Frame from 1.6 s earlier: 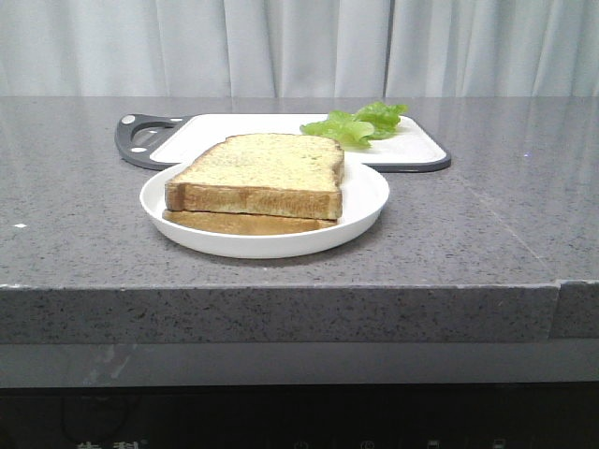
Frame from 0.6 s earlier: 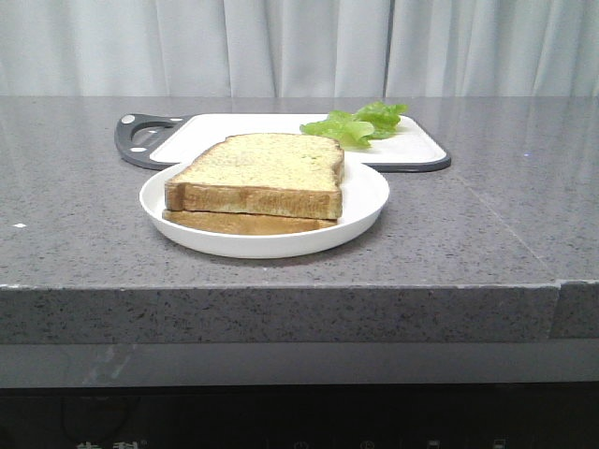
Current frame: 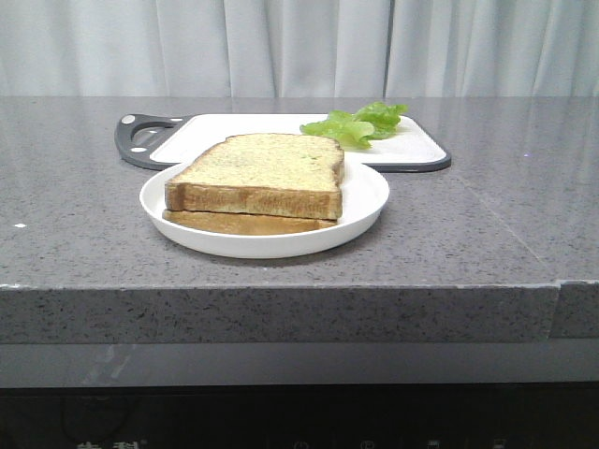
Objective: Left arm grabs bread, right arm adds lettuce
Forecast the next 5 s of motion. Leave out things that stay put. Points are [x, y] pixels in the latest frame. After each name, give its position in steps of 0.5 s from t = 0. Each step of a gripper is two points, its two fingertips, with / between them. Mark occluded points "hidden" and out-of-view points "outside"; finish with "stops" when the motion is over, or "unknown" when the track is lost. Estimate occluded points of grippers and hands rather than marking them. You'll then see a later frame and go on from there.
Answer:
slice of bread: [258, 174] [258, 174] [258, 174] [258, 174] [258, 174] [258, 174] [258, 174] [251, 151] [204, 76] [120, 48] [102, 46]
robot's left gripper: outside outside outside outside [150, 138]/[200, 114] [196, 157]/[234, 136] [202, 170]/[229, 155] [213, 158]/[216, 156] [158, 7]/[161, 4] outside outside
robot's right gripper: outside outside outside outside outside outside outside outside outside [572, 22]/outside [431, 50]/[466, 72]

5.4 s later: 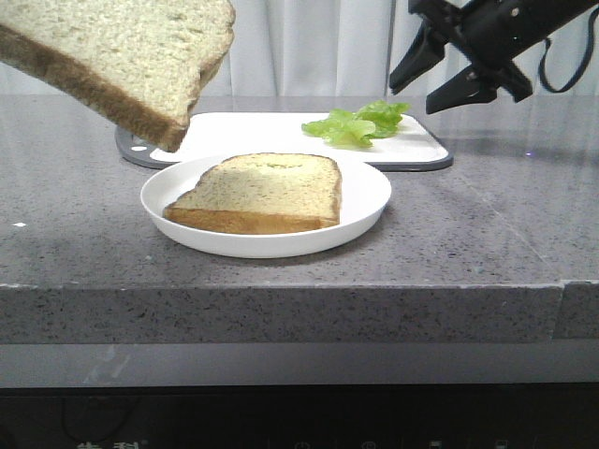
slice of bread: [101, 48] [100, 48] [96, 49] [92, 51] [72, 43] [34, 23] [40, 23] [76, 25] [230, 87] [257, 143] [255, 148]
green lettuce leaf: [356, 124] [355, 124] [343, 81] [331, 38] [301, 40] [254, 113] [257, 172] [257, 173] [256, 177] [256, 185] [256, 186]
robot's left gripper: outside outside outside outside outside outside outside outside [182, 48]/[185, 45] [204, 121]/[208, 117] [151, 110]/[185, 85]
robot's right gripper: [395, 85]/[424, 107] [365, 102]/[390, 122] [367, 107]/[371, 110] outside [336, 25]/[339, 31] [292, 102]/[296, 107] [295, 142]/[317, 165] [377, 92]/[416, 114] [445, 1]/[487, 28] [448, 4]/[490, 31] [503, 8]/[551, 28]

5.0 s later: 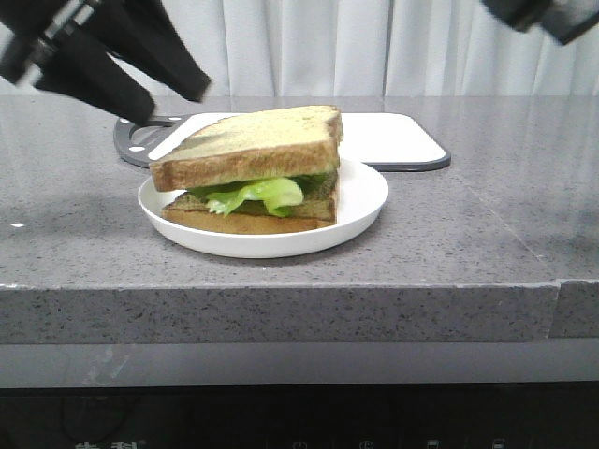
robot's left gripper: [151, 110]/[185, 85] outside outside stops
robot's right gripper: [503, 8]/[551, 28] outside outside stops

